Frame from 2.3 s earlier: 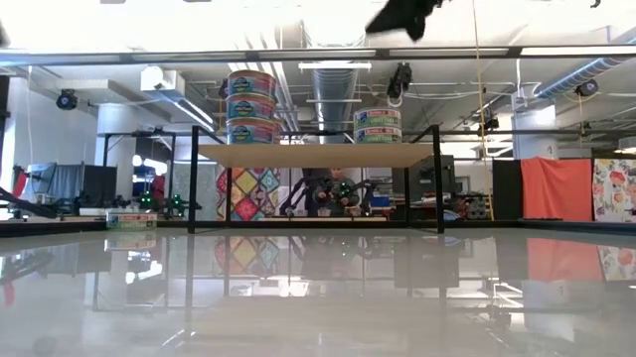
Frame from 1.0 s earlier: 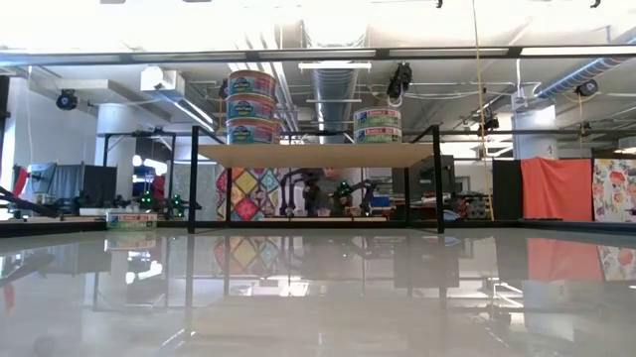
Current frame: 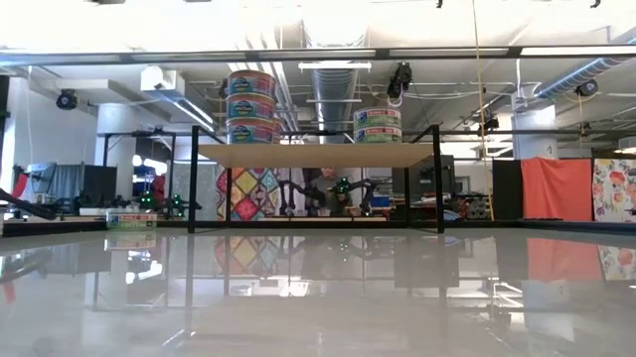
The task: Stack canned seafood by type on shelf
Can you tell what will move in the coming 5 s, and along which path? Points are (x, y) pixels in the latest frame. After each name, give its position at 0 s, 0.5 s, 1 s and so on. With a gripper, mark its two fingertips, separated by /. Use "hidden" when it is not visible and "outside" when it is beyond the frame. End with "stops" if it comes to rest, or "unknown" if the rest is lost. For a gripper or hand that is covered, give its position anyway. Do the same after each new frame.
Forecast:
green-labeled tuna can: hidden hidden hidden hidden (185, 243) (242, 242) (337, 240) (357, 241) (358, 242) stops
robot's left gripper: (120, 9)/(114, 4) outside outside outside outside (236, 214)/(225, 214) (286, 195)/(288, 188) (235, 205)/(236, 200) (286, 254)/(310, 272) (251, 246)/(254, 273) (183, 240)/(168, 275)
robot's right gripper: outside outside outside outside outside (552, 57)/(551, 58) (556, 75)/(555, 75) (469, 177)/(469, 177) (433, 243)/(433, 243) (469, 229)/(468, 229) (558, 201)/(557, 200)

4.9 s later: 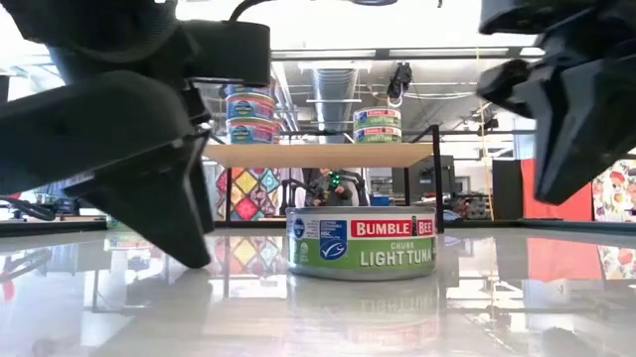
green-labeled tuna can: (362, 243) (362, 243) (364, 243) (376, 243) (392, 241) (382, 243) (375, 241) (380, 171) (389, 52) (381, 42) (379, 76)
robot's left gripper: (192, 241)/(179, 275) (199, 241)/(187, 272) (229, 237)/(231, 263) (274, 221)/(297, 235) (289, 214)/(316, 226) (293, 211)/(321, 223) (296, 207)/(323, 220) (265, 143)/(277, 154) (296, 38)/(295, 42) (295, 2)/(299, 3) (328, 4)/outside
robot's right gripper: (547, 198)/(546, 198) (533, 189)/(488, 193) (507, 210)/(446, 212) (480, 180)/(417, 188) (464, 218)/(405, 212) (419, 253)/(374, 235) (410, 265)/(371, 248) (430, 209)/(387, 206) (399, 51)/(387, 72) (376, 26)/(378, 42) (372, 75)/(376, 87)

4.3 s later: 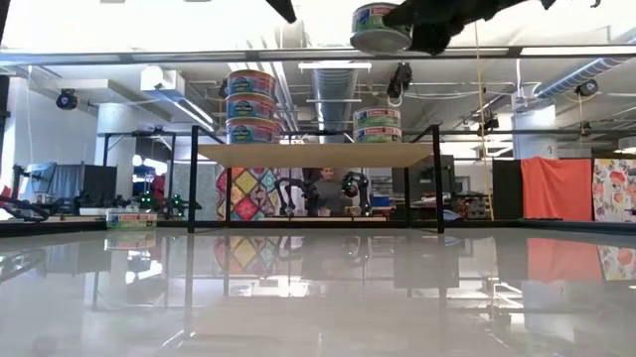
green-labeled tuna can: (382, 29) (380, 62) (378, 96) (377, 116) hidden hidden hidden hidden (374, 135) stops
robot's left gripper: (293, 24)/(293, 26) outside (338, 33)/(342, 30) (354, 68)/(360, 67) (366, 94)/(372, 94) (370, 111)/(377, 111) (374, 110)/(380, 111) (378, 111)/(385, 111) (376, 114)/(383, 115) (375, 116)/(382, 117) (374, 125)/(381, 125)
robot's right gripper: (384, 23)/(381, 44) (371, 48)/(374, 62) (373, 97)/(375, 107) (373, 111)/(373, 119) (370, 129)/(371, 136) (373, 130)/(373, 137) (377, 123)/(377, 130) (378, 130)/(377, 137) (375, 134)/(374, 141) stops

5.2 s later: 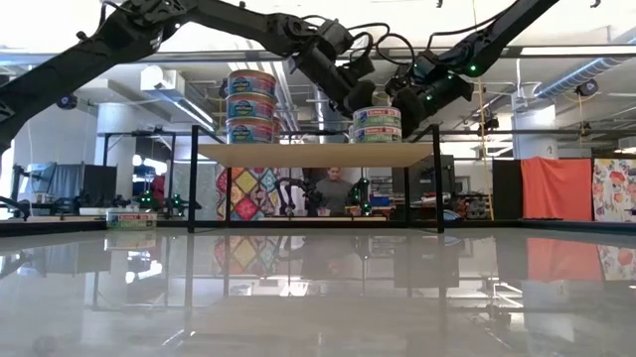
robot's left gripper: (372, 126)/(379, 127) (370, 128)/(378, 129) (369, 129)/(377, 131) (372, 127)/(380, 128) (371, 119)/(379, 120) (327, 58)/(332, 52) (248, 43)/(251, 28) (165, 83)/(183, 80) (144, 136)/(170, 131) (127, 182)/(147, 169) (118, 197)/(136, 183)
robot's right gripper: (371, 130)/(370, 138) (375, 130)/(374, 138) (379, 129)/(378, 137) (387, 122)/(385, 129) (389, 102)/(388, 108) (398, 70)/(398, 78) (402, 40)/(397, 54) (396, 16)/(386, 36) outside/(375, 19) outside outside

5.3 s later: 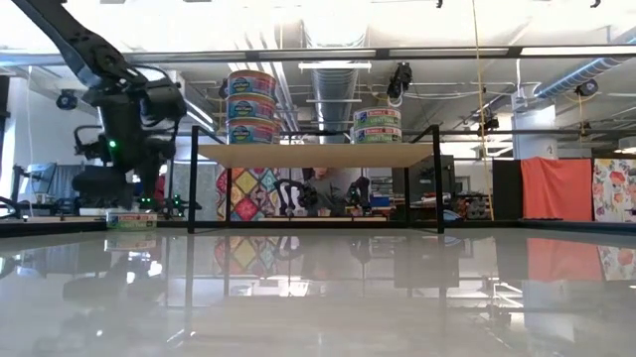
green-labeled tuna can: (131, 221) (139, 222) (138, 224) (115, 227) (105, 228) (105, 228) (105, 228) (105, 228) (107, 228) (142, 230) (191, 231)
robot's left gripper: (128, 206)/(146, 194) (131, 218)/(153, 207) (125, 217)/(155, 202) (104, 209)/(146, 191) (141, 222)/(154, 224) (168, 163)/(157, 188) (87, 130)/(87, 153) (45, 157)/(60, 167) (62, 195)/(69, 197) (103, 217)/(103, 217) (236, 137)/(236, 137)

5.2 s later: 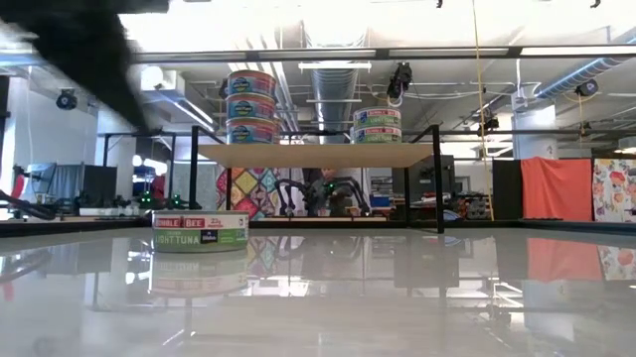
green-labeled tuna can: (201, 231) (201, 231) (201, 231) (201, 231) (201, 231) (201, 231) (198, 232) (195, 231) (197, 227) (197, 220) (198, 202)
robot's left gripper: (167, 132)/(167, 132) (84, 170)/(84, 170) (71, 227)/(69, 232) (55, 240)/(50, 246) (85, 230)/(81, 235) (127, 244)/(122, 250) (134, 251)/(128, 257) (170, 235)/(166, 240) (193, 245)/(192, 251) (194, 247)/(193, 253) (174, 229)/(172, 232)
robot's right gripper: outside outside/(370, 45) (295, 124)/(315, 147) (270, 147)/(296, 145) (273, 165)/(300, 171) (236, 218)/(263, 218) (222, 256)/(259, 244) (196, 251)/(241, 241) (192, 232)/(237, 226) (190, 226)/(235, 226) (197, 185)/(234, 195)

